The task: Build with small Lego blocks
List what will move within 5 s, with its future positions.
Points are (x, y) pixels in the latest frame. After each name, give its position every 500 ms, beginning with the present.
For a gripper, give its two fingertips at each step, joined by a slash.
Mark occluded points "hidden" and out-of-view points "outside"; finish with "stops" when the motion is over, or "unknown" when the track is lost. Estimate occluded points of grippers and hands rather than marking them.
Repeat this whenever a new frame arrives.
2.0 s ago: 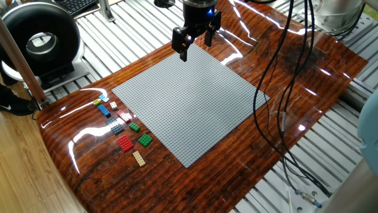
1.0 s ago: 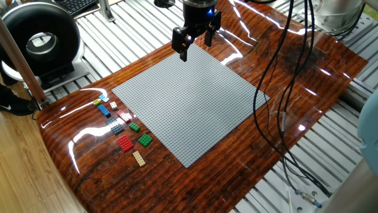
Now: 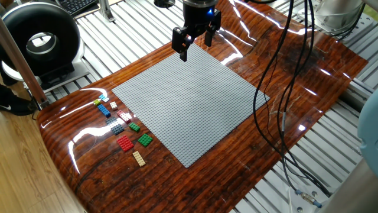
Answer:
gripper: (183, 60)/(206, 46) (190, 59)/(191, 59) (181, 68)/(181, 68) stops

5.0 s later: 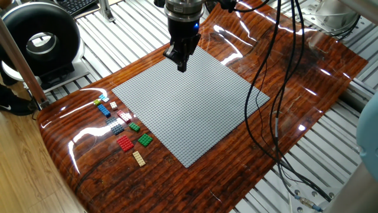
gripper: (181, 71)/(181, 70) (181, 71)/(181, 70) (181, 71)/(182, 71) (181, 71)/(182, 71) (181, 71)/(181, 71) (181, 71)/(181, 71) (177, 73)/(185, 68) (162, 75)/(184, 62) (156, 74)/(178, 61) (162, 74)/(170, 69) (167, 72)/(168, 72)

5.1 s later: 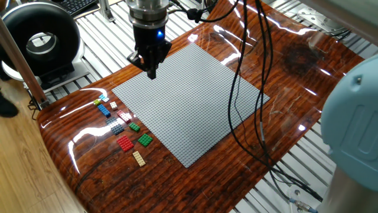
gripper: (150, 78)/(154, 76) (140, 83)/(157, 74) (127, 86)/(151, 73) (125, 87)/(148, 74) (125, 88)/(149, 75) (120, 91)/(144, 78) (124, 90)/(146, 78) (122, 92)/(143, 79) (119, 96)/(139, 84) (119, 99)/(138, 87) (115, 104)/(134, 92)

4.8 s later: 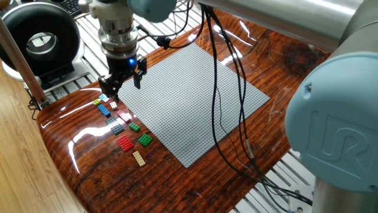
gripper: (117, 101)/(136, 89) (115, 105)/(134, 93) (114, 107)/(133, 95) (110, 107)/(129, 97) (110, 107)/(128, 96) (111, 105)/(127, 97) (112, 104)/(126, 97) (112, 104)/(125, 97) (113, 105)/(127, 98) (119, 107)/(132, 100) (121, 108)/(134, 101)

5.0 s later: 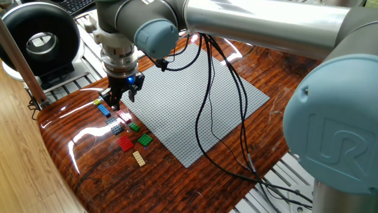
gripper: (121, 109)/(134, 101) (119, 110)/(133, 103) (124, 109)/(136, 102) (126, 110)/(137, 103) (126, 110)/(138, 103) (120, 112)/(132, 104) (120, 110)/(132, 102) (121, 110)/(133, 102) (120, 110)/(132, 102) (115, 110)/(127, 102) (109, 112)/(123, 104)

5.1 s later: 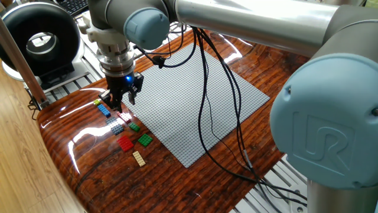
gripper: (109, 112)/(123, 104) (108, 112)/(122, 104) (110, 113)/(123, 105) (111, 113)/(125, 105) (115, 115)/(129, 106) (117, 115)/(130, 107) (117, 117)/(129, 109) (119, 118)/(131, 111) (120, 118)/(129, 112) (125, 116)/(125, 115) (125, 114)/(125, 114)

